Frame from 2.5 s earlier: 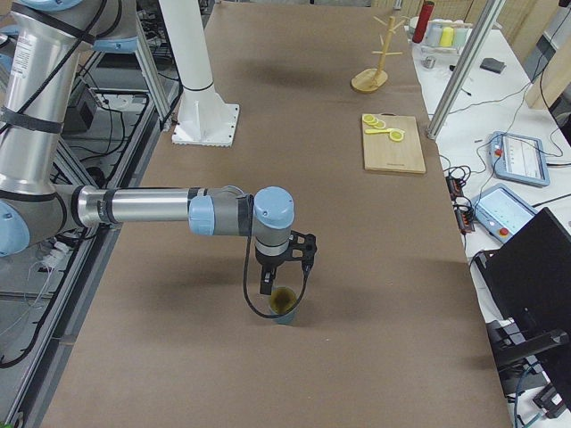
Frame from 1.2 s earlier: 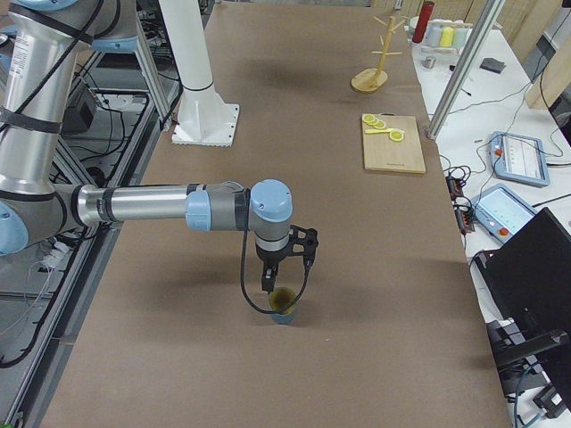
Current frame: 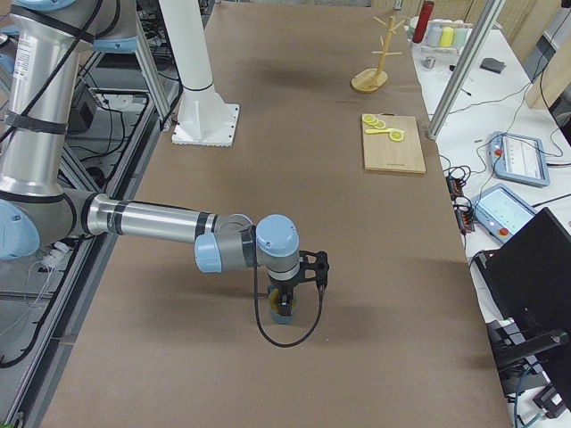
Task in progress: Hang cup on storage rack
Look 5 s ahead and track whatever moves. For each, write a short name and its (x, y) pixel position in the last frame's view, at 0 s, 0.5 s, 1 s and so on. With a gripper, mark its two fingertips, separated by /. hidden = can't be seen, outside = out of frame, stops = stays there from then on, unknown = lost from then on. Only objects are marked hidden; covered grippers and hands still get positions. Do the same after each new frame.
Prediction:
dark teal cup with yellow interior: (283, 305) hidden hidden hidden hidden (315, 263) (326, 224) (339, 173) (339, 147) (336, 126) (331, 118)
robot's right gripper: (290, 283)/(288, 314) (286, 297)/(283, 329) (287, 303)/(284, 332) (286, 313)/(284, 326) (288, 310)/(288, 311) (305, 280)/(305, 281) (327, 229)/(327, 230) (337, 176)/(336, 177) (324, 137)/(323, 138) (326, 119)/(326, 120) (319, 113)/(318, 113)

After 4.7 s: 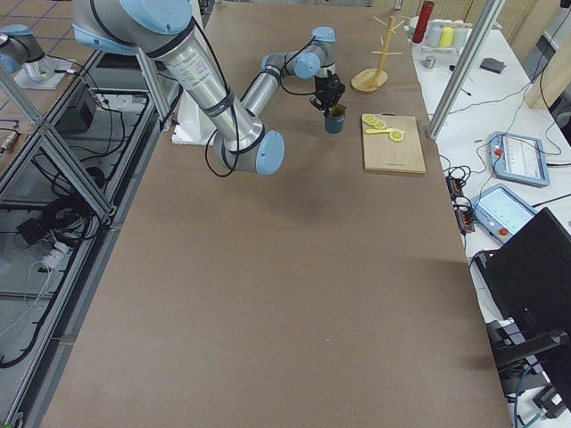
dark teal cup with yellow interior: (335, 119) (330, 117) (325, 115) (321, 114) (321, 114) (321, 114) hidden hidden (321, 114) stops
robot's left gripper: outside/(329, 3) outside/(328, 3) outside/(327, 3) outside/(327, 3) outside/(329, 3) (339, 3)/(328, 9) (341, 13)/(328, 18) (340, 36)/(326, 41) (337, 60)/(321, 66) (344, 77)/(328, 83) (337, 91)/(324, 96)
robot's right gripper: (326, 116)/(325, 117) (317, 111)/(316, 111) (315, 111)/(314, 111) (320, 108)/(313, 110) (339, 97)/(322, 104) (347, 114)/(332, 126) (351, 151)/(342, 167) (343, 199)/(342, 221) (312, 252)/(314, 281) (287, 276)/(288, 308) (283, 278)/(284, 311)

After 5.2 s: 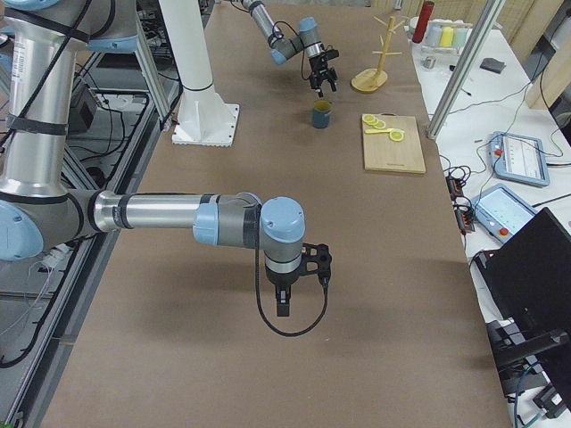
robot's left gripper: (334, 94)/(322, 99) (334, 94)/(321, 101) (332, 98)/(320, 106) (332, 102)/(322, 109) (333, 105)/(324, 110) (333, 105)/(325, 110) (333, 106)/(326, 110) (333, 107)/(327, 111) (333, 109)/(328, 112) (332, 110)/(329, 111) (333, 107)/(333, 107)

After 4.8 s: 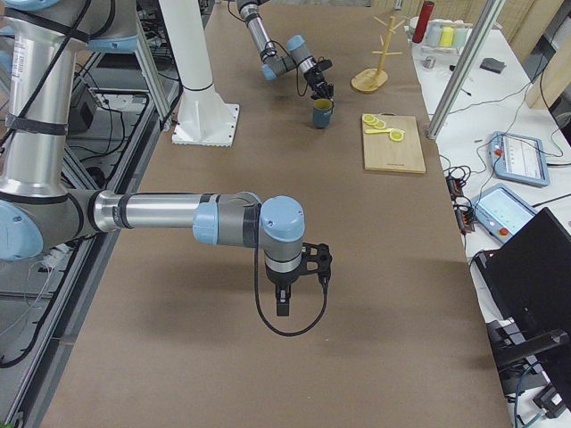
dark teal cup with yellow interior: (322, 113) (331, 98) (342, 83) (365, 65) (383, 51) (392, 42) (402, 34) (400, 35) (397, 37) stops
robot's left gripper: (333, 108)/(332, 109) (332, 105)/(332, 105) (337, 94)/(338, 94) (358, 78)/(358, 78) (377, 64)/(378, 63) (390, 53)/(390, 52) (394, 49)/(394, 48) (392, 52)/(392, 51) (389, 53)/(389, 52) (385, 53)/(385, 52) (382, 54)/(383, 53)

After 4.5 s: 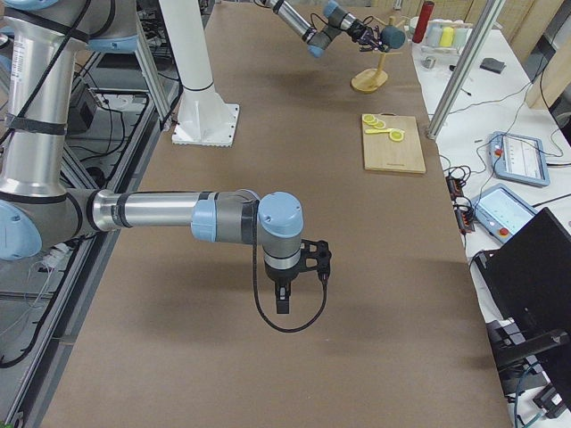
robot's left gripper: (384, 53)/(385, 52) (382, 54)/(383, 53) (379, 58)/(385, 50) (372, 58)/(384, 41) (364, 47)/(376, 28) (344, 42)/(353, 24) (332, 44)/(328, 36) (341, 38)/(330, 39) (354, 22)/(342, 30) (361, 2)/(349, 15) outside/(340, 7)

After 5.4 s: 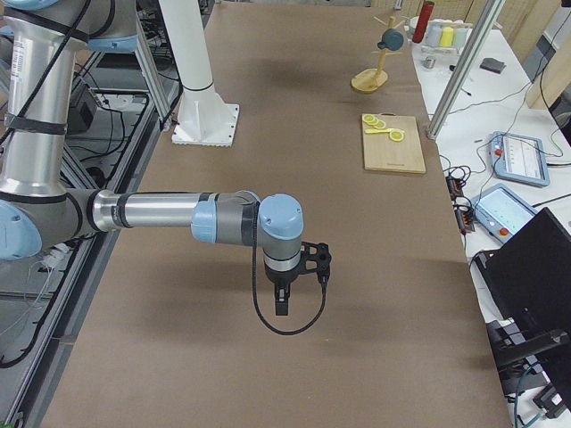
robot's left gripper: outside/(329, 2) outside outside outside outside outside outside outside/(303, 1) stops
robot's right gripper: (284, 278)/(283, 310) (284, 278)/(283, 310) (283, 279)/(282, 311) (286, 276)/(285, 308) (289, 272)/(285, 304) (288, 271)/(284, 303) (287, 272)/(282, 304) (286, 267)/(282, 299) (286, 266)/(282, 298) (284, 267)/(279, 299) (283, 271)/(279, 302)

